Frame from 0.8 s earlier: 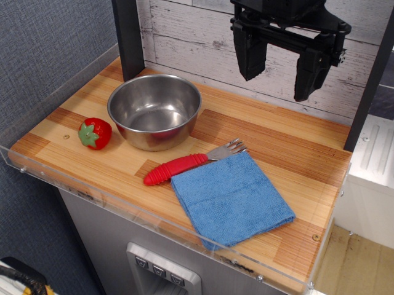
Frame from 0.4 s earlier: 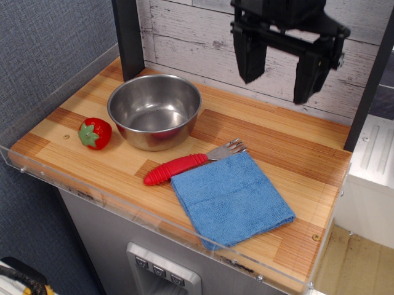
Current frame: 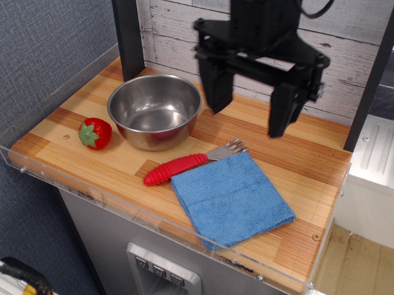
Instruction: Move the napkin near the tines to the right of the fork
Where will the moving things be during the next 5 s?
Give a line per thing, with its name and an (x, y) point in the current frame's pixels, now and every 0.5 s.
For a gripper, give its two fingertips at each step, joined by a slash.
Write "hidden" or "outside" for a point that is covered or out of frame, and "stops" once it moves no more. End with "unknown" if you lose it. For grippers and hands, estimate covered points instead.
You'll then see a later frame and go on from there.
blue folded napkin: (230, 199) (230, 199) (230, 199) (230, 199) (230, 199) (230, 199) (230, 199) (238, 187) (245, 175) (255, 158) (263, 151)
red-handled fork: (193, 162) (193, 162) (193, 162) (193, 162) (193, 162) (193, 162) (193, 162) (190, 159) (187, 157) (182, 153) (181, 153)
black robot gripper: (217, 111)/(275, 136) (189, 153)/(246, 183) (176, 187)/(232, 219) (187, 207)/(242, 239) (183, 197)/(236, 222) (183, 196)/(233, 217) (190, 217)/(236, 240) (199, 203)/(243, 224) (209, 189)/(251, 209) (221, 171)/(262, 189) (229, 162)/(270, 179)

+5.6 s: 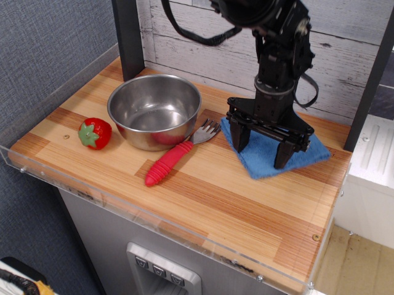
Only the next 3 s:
blue folded napkin: (273, 142) (285, 142) (289, 155) stops
black robot gripper: (238, 151)/(279, 168) (243, 112)/(288, 129) (243, 90)/(292, 105) (239, 82)/(288, 97) stops

